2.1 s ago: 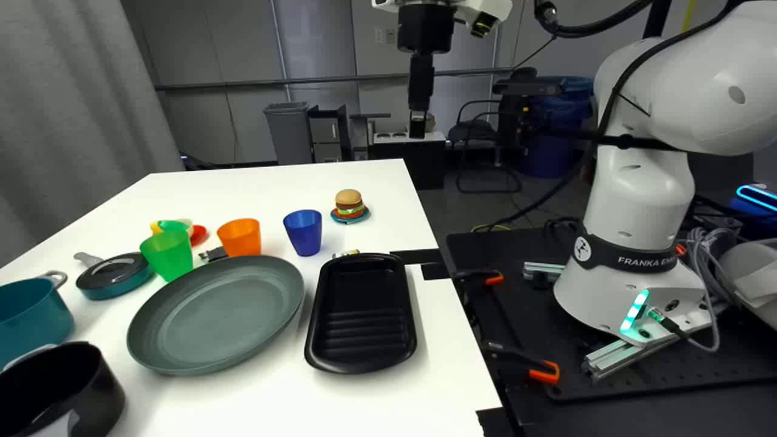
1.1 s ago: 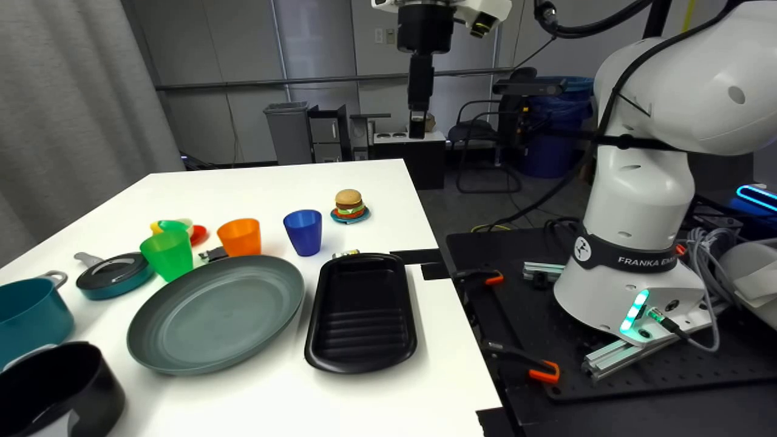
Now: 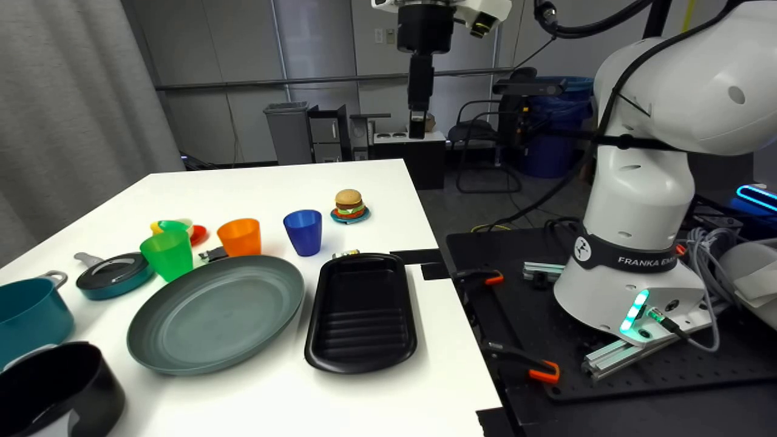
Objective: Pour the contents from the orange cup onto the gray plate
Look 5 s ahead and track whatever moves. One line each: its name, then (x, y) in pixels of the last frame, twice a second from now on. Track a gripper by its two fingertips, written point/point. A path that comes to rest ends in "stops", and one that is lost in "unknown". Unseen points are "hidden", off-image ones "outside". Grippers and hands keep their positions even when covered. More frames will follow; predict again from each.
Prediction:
gripper: (418, 129)/(416, 137) (416, 133)/(414, 143) (402, 153)/(400, 168) (370, 167)/(365, 185) (344, 172)/(337, 192) (343, 174)/(336, 193) (335, 189)/(328, 211) (302, 190)/(291, 213) (279, 186)/(262, 208) (270, 189)/(250, 209) (262, 194)/(240, 214)

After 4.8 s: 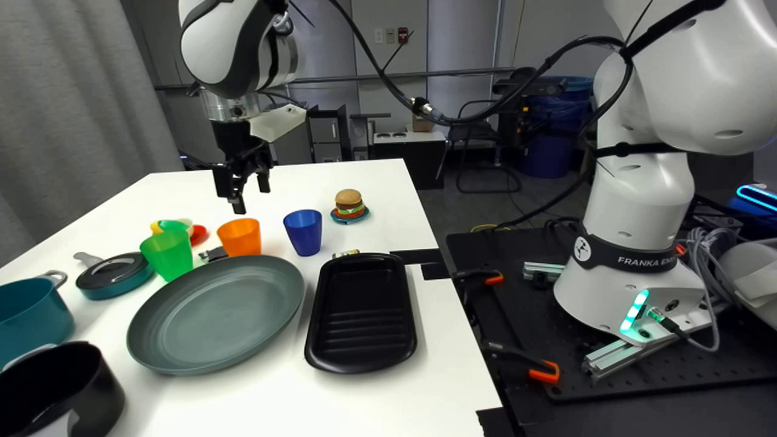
orange cup: (240, 239) (240, 239) (244, 238) (247, 237) (249, 237) (242, 238) (235, 233) (233, 225) (228, 235) (217, 242) (198, 233)
yellow toy fry: hidden hidden hidden hidden hidden hidden hidden hidden hidden (226, 252) (207, 247)
gripper: (265, 192)/(243, 212) (263, 194)/(240, 214) (269, 201)/(247, 221) (271, 215)/(255, 230) (262, 224)/(259, 227) (252, 225)/(252, 225) (243, 218)/(243, 218) (239, 209)/(239, 209) (231, 220)/(231, 220) (217, 226)/(217, 227) (192, 215)/(193, 216)

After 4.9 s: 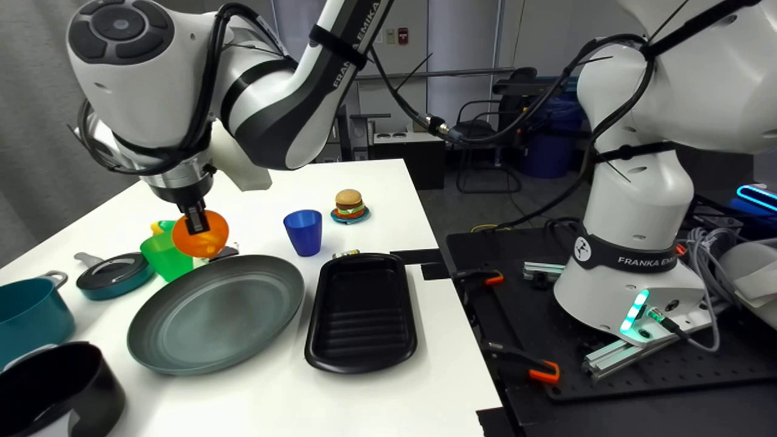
orange cup: (200, 234) (182, 221) (165, 204) (151, 189) (141, 184) (132, 178) (126, 171) (162, 169) (224, 168) (229, 164) (214, 165)
yellow toy fry: (210, 249) (189, 235) (171, 221) hidden hidden (218, 303) stops
yellow toy fry: hidden hidden hidden hidden hidden hidden hidden hidden hidden (253, 311) (244, 323)
gripper: (195, 218)/(196, 219) (173, 203)/(174, 204) (152, 184)/(153, 185) (142, 167)/(143, 168) (127, 161)/(127, 162) (121, 159)/(121, 160) (110, 148)/(111, 149) (125, 143)/(126, 144) (232, 151)/(232, 152) (225, 140)/(225, 141) (203, 144)/(204, 145)

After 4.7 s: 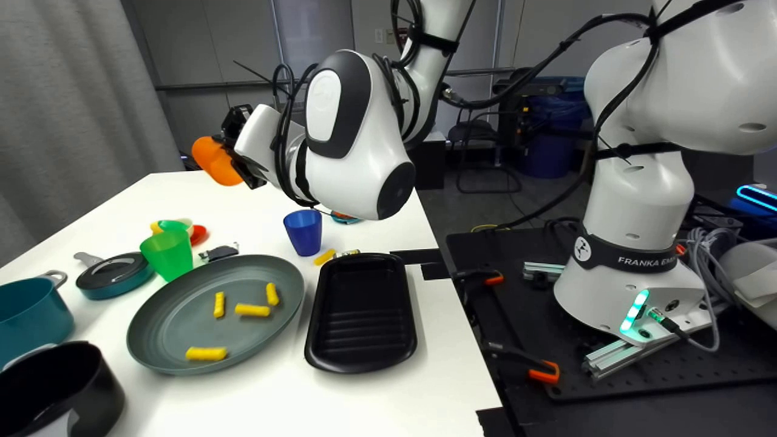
orange cup: (218, 161) (210, 168) (210, 172) (227, 162) (232, 154) (240, 174) (248, 193) (240, 204) (228, 194) (246, 204) (256, 219)
yellow toy fry: (253, 311) (236, 335) (223, 352) stops
yellow toy fry: (272, 294) (261, 315) (254, 331) stops
gripper: (214, 141)/(215, 141) (199, 148)/(200, 149) (205, 151)/(205, 152) (223, 139)/(223, 140) (235, 130)/(235, 131) (249, 152)/(248, 152) (265, 180)/(264, 180) (260, 196)/(259, 196) (247, 186)/(246, 187) (264, 196)/(263, 196) (277, 212)/(276, 213)

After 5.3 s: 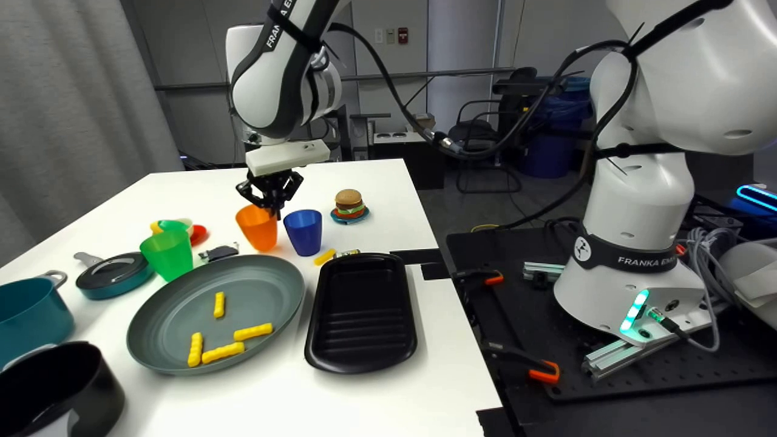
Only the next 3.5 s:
gripper: (276, 218)/(275, 218) (267, 224)/(262, 225) (275, 219)/(246, 229) (268, 207)/(228, 223) (258, 194)/(218, 211) (248, 211)/(207, 233) (239, 218)/(198, 244) (236, 215)/(195, 241)

